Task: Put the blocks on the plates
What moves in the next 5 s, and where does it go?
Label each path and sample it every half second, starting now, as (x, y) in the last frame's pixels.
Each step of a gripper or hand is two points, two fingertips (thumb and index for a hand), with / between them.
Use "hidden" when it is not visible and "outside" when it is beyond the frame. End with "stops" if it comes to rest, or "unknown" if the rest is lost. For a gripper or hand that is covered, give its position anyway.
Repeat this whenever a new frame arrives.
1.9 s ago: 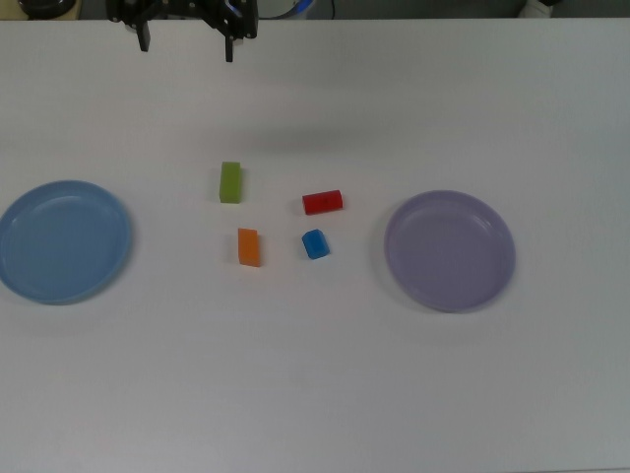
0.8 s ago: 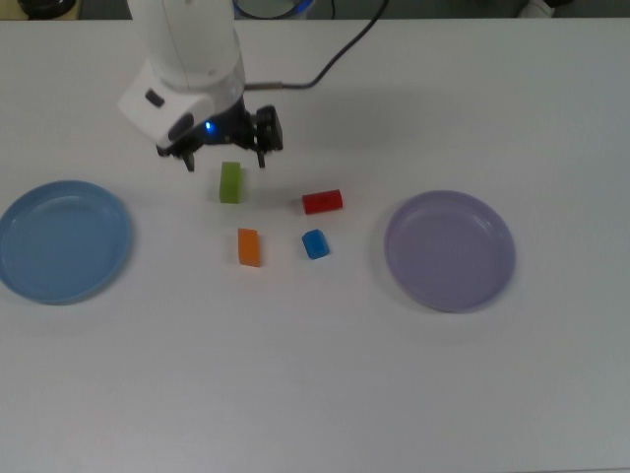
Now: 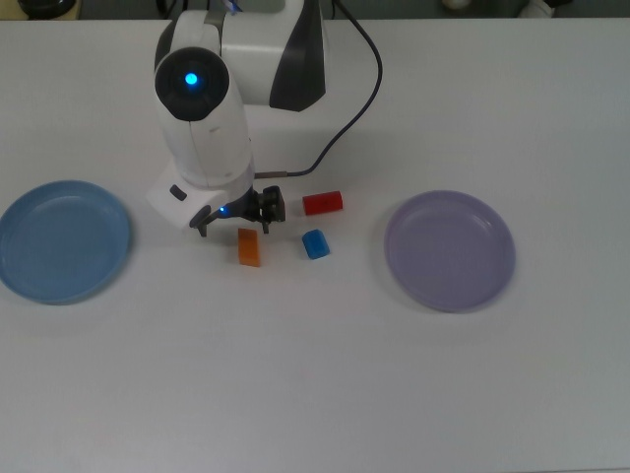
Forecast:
orange block: (249, 247) (249, 247) (238, 253) (122, 231) (69, 224) (88, 233) stops
green block: hidden hidden hidden hidden (230, 182) (230, 182) (230, 182) (230, 182) (221, 184) (175, 190) (66, 216)
gripper: (207, 232)/(264, 229) (236, 249)/(268, 248) (227, 255)/(248, 255) (91, 225)/(114, 229) (52, 218)/(74, 224) (44, 216)/(92, 230) (133, 186)/(192, 191) (196, 181)/(250, 181) (214, 182)/(242, 183) (165, 186)/(185, 189) (64, 210)/(84, 216)

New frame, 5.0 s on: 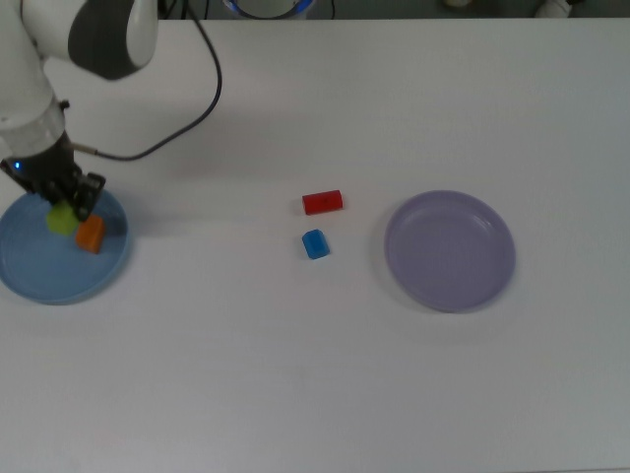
green block: (66, 216) (41, 236) (37, 247) (34, 253) stops
blue cube: (315, 244) (315, 244) (315, 244) (315, 244) (315, 244) (315, 244) (312, 246) (316, 246) (369, 237) (428, 245) (417, 262)
gripper: (64, 210)/(84, 216) (36, 230)/(58, 237) (23, 225)/(75, 242) (121, 242)/(182, 251) (241, 242)/(299, 238) (276, 243)/(332, 236) (287, 250)/(325, 244) (295, 251)/(318, 248) (357, 233)/(381, 231) (425, 244)/(448, 240) (393, 240)/(445, 234)

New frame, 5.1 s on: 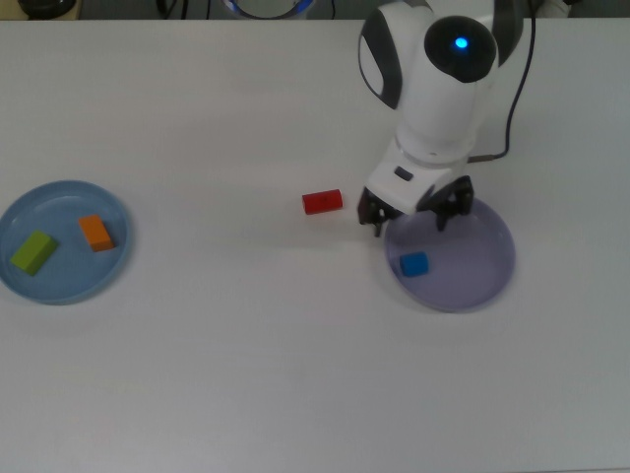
red cylinder block: (322, 202) (322, 202) (322, 202) (322, 201) (323, 192) hidden (311, 153) (306, 140) hidden (282, 81) hidden
gripper: (379, 232)/(437, 226) (306, 201)/(363, 191) (288, 192)/(343, 183) (287, 201)/(338, 189) (292, 204)/(343, 190) (293, 203)/(342, 190) (304, 193)/(352, 178) (293, 167)/(342, 153) (260, 118)/(310, 107) (250, 140)/(308, 134) (210, 157)/(276, 164)

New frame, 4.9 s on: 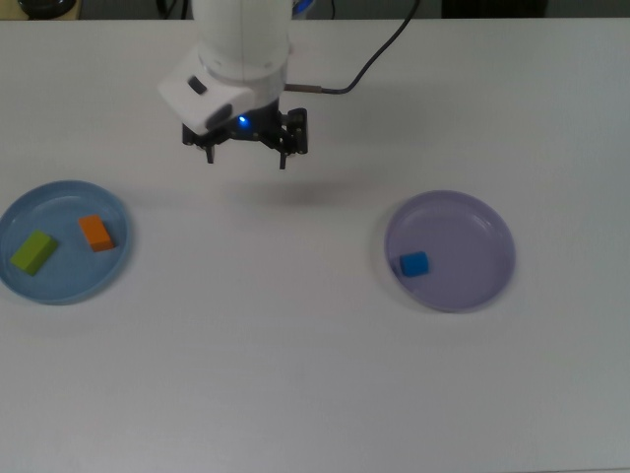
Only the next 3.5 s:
red cylinder block: hidden (262, 16) (287, 11) hidden hidden (445, 52) (397, 109) (416, 79)
human hand: outside (262, 7)/(241, 18) (291, 3)/(266, 12) outside outside (438, 35)/(442, 68) (389, 93)/(391, 113) (412, 61)/(414, 72)
gripper: (217, 159)/(281, 163) (188, 135)/(259, 148) (183, 130)/(254, 145) (184, 130)/(255, 144) (185, 129)/(256, 143) (185, 128)/(256, 143) (185, 128)/(256, 143) (178, 128)/(249, 143)

